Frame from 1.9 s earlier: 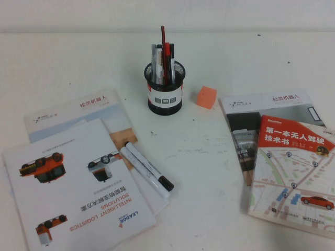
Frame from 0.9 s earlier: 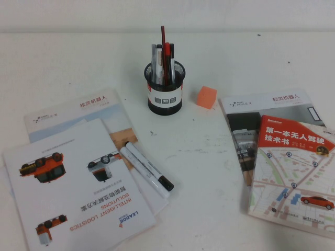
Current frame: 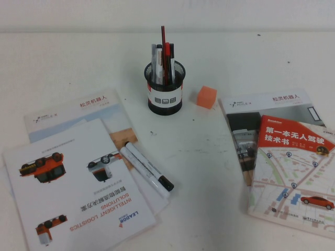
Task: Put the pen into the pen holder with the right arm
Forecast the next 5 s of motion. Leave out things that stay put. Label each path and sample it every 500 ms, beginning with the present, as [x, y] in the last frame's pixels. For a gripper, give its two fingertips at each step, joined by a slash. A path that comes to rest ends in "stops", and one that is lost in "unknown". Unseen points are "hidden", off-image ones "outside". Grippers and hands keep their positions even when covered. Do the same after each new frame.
white marker with black cap: [149, 166] [149, 166] [149, 166] [149, 166] [149, 164] [150, 160] [151, 156] [152, 152] [155, 149] [156, 146] [131, 105]
white marker with clear cap: [145, 173] [145, 173] [145, 173] [145, 173] [146, 171] [147, 167] [149, 163] [151, 159] [153, 157] [154, 156] [159, 151]
robot's right gripper: outside [273, 129]/[273, 129] [188, 133]/[188, 133] [160, 166]/[170, 157] [150, 178]/[158, 168] [150, 174]/[158, 164] [153, 163]/[159, 155] [145, 147]/[153, 137] [149, 150]/[156, 140] [152, 150]/[157, 143] [127, 106]/[132, 102]

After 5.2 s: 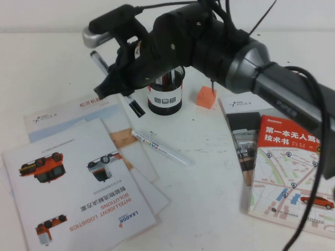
white marker with black cap: [118, 84] [151, 55] [179, 31] [189, 26] [179, 43] [165, 66] [162, 73] stops
white marker with clear cap: [161, 149] [166, 143] [171, 138] stops
robot's right gripper: [114, 85]/[120, 82] [146, 63]/[153, 59] [182, 33]/[190, 30] [192, 29]/[199, 28] [166, 29]/[173, 27] [159, 45]/[177, 42] outside [202, 58]/[202, 58] [240, 96]/[240, 96] [241, 133]/[241, 133] [284, 115]/[284, 115]

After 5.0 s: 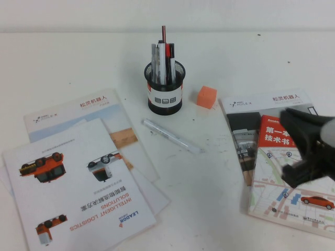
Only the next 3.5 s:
robot's right gripper: [284, 115]/[284, 115] outside outside outside outside stops

